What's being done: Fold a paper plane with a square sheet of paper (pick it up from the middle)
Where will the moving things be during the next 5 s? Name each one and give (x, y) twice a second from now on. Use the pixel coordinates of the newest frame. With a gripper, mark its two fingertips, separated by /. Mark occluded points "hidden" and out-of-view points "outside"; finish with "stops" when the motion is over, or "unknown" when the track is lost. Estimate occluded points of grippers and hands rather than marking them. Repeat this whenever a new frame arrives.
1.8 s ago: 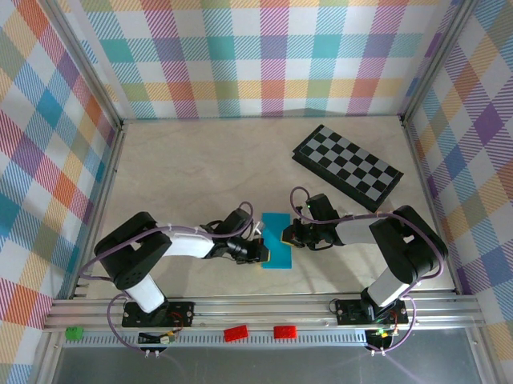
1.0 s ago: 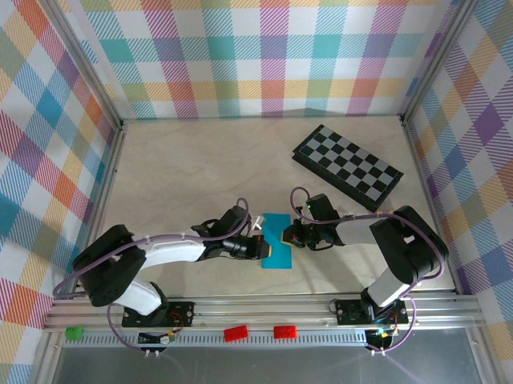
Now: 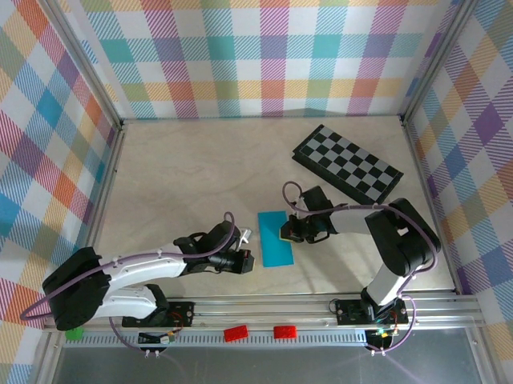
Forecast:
blue folded paper: (276, 238) (276, 238) (276, 238) (276, 238) (276, 238) (276, 237) (277, 236) (274, 232) stops
robot's left gripper: (252, 264)/(252, 264) (255, 219)/(255, 219) (268, 211)/(268, 211) (267, 216)/(267, 216) (267, 216)/(267, 216) (268, 216)/(268, 216) (268, 217)/(269, 217) (251, 208)/(261, 207) (253, 229)/(261, 231) (269, 242)/(282, 252) (275, 243)/(286, 263)
robot's right gripper: (282, 237)/(282, 237) (290, 227)/(297, 227) (300, 248)/(308, 252) (293, 252)/(304, 258) (287, 253)/(295, 259) (284, 238)/(288, 241) (287, 236)/(288, 237) (282, 230)/(282, 230) stops

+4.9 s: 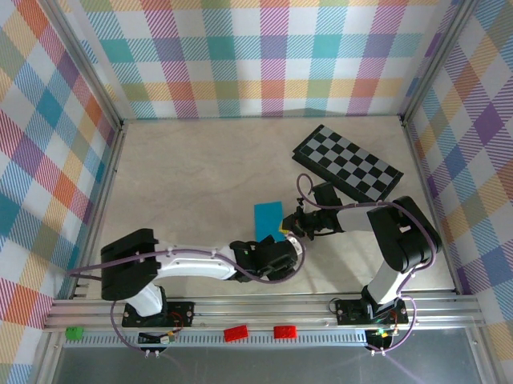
robot's left gripper: (275, 245)/(287, 264) (274, 238)/(284, 257) (275, 241)/(280, 250) (278, 246)/(278, 246) (275, 238)/(275, 238) (279, 238)/(279, 238) (276, 239)/(276, 239) (275, 240)/(275, 240) (277, 239)/(277, 239) (279, 240)/(279, 240) (274, 238)/(274, 238)
robot's right gripper: (280, 231)/(280, 231) (280, 230)/(280, 230) (279, 230)/(280, 230) (282, 225)/(287, 230) (312, 227)/(319, 233) (307, 236)/(309, 238) (288, 246)/(288, 246) (283, 248)/(283, 248) (291, 248)/(291, 248) (284, 244)/(285, 244) (284, 246)/(284, 246)

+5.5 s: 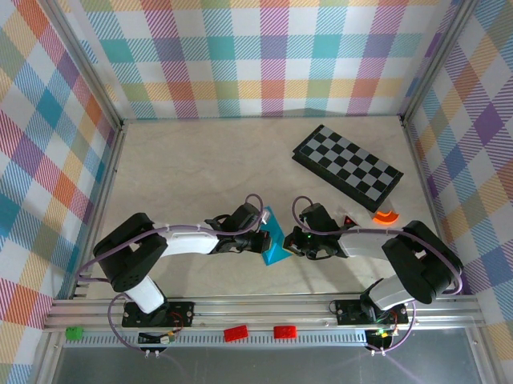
robot's right gripper: (285, 247)/(285, 247) (285, 247)/(285, 247) (285, 248)/(285, 248) (285, 248)/(285, 248) (285, 248)/(285, 248) (286, 248)/(286, 248) (286, 248)/(286, 248) (286, 248)/(286, 248) (286, 248)/(286, 248) (279, 238)/(280, 238) (274, 237)/(274, 237)

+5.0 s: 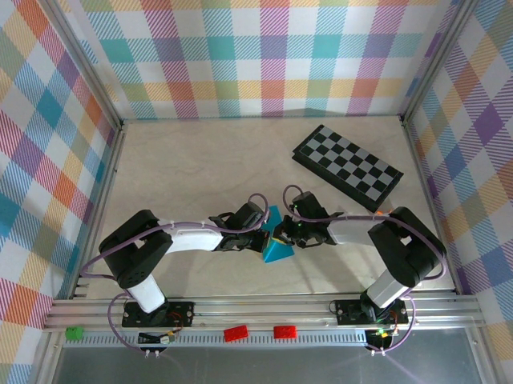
robot's left gripper: (265, 240)/(265, 240) (265, 241)/(265, 241) (265, 241)/(265, 241) (265, 241)/(265, 241) (265, 241)/(265, 241) (265, 241)/(265, 241) (265, 241)/(265, 241) (261, 234)/(265, 235) (275, 247)/(275, 247) (274, 254)/(274, 254) (275, 253)/(275, 253)
robot's right gripper: (274, 237)/(274, 238) (279, 239)/(279, 239) (282, 233)/(282, 233) (283, 228)/(284, 228) (284, 230)/(285, 231) (275, 237)/(276, 237) (276, 240)/(277, 240) stops

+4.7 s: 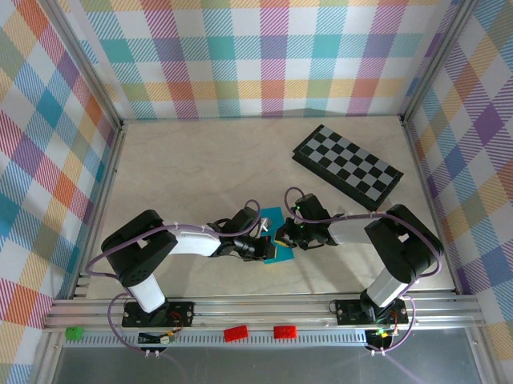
robot's left gripper: (275, 255)/(275, 255) (274, 255)/(274, 255) (271, 259)/(271, 259) (264, 265)/(264, 265) (274, 250)/(274, 250) (273, 256)/(273, 256) (264, 266)/(264, 266) (273, 253)/(273, 253) (269, 256)/(269, 256) stops
robot's right gripper: (277, 240)/(277, 240) (277, 240)/(278, 240) (277, 240)/(278, 240) (277, 240)/(278, 240) (277, 240)/(278, 240) (277, 241)/(277, 241) (277, 241)/(277, 242) (276, 241)/(277, 241) (276, 241)/(276, 241) (278, 243)/(278, 243) (293, 230)/(293, 230)

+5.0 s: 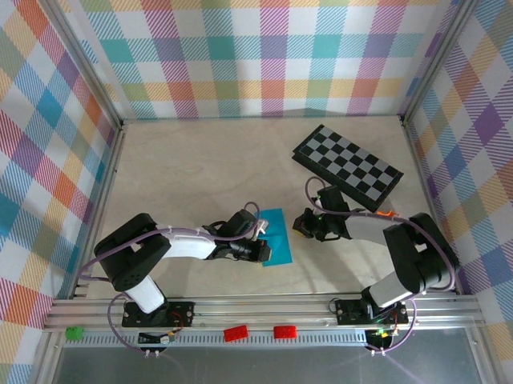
robot's left gripper: (269, 256)/(269, 256) (268, 257)/(268, 257) (275, 250)/(275, 250) (269, 255)/(269, 255) (257, 265)/(257, 265) (265, 255)/(265, 255) (267, 256)/(267, 256) (266, 254)/(266, 254) (266, 254)/(266, 254) (265, 254)/(265, 254) (263, 239)/(265, 239)
robot's right gripper: (293, 229)/(293, 229) (278, 241)/(278, 241) (279, 240)/(279, 240) (280, 240)/(280, 240) (280, 240)/(280, 240) (279, 239)/(279, 239) (276, 236)/(276, 236) (279, 243)/(279, 243) (274, 244)/(275, 244) (294, 231)/(295, 232) (286, 238)/(295, 242)

